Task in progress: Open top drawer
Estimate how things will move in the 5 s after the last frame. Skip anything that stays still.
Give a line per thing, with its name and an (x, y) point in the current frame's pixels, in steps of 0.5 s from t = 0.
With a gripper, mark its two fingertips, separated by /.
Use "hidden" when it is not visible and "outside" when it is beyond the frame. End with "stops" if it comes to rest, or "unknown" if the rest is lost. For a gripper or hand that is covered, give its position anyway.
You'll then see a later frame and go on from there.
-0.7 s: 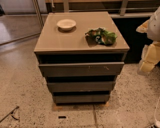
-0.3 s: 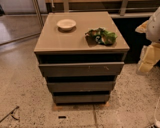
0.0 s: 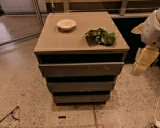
robot gripper: (132, 32)/(136, 74) (121, 35)/(122, 76) (109, 42)/(111, 77) (102, 47)/(103, 78) (101, 49)/(104, 80) (101, 52)/(104, 82) (101, 55)/(103, 84) (101, 57)/(103, 84) (101, 58)/(102, 83) (101, 59)/(102, 82) (100, 59)/(101, 81)

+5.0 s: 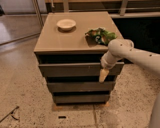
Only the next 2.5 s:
gray top drawer: (81, 66) (81, 66) (81, 66) (81, 67) (81, 70) (81, 75)
robot gripper: (100, 59)/(101, 81) (100, 60)/(102, 82) (101, 61)/(103, 84) (102, 62)/(105, 86) (104, 65)/(108, 89) (107, 71)/(113, 96)

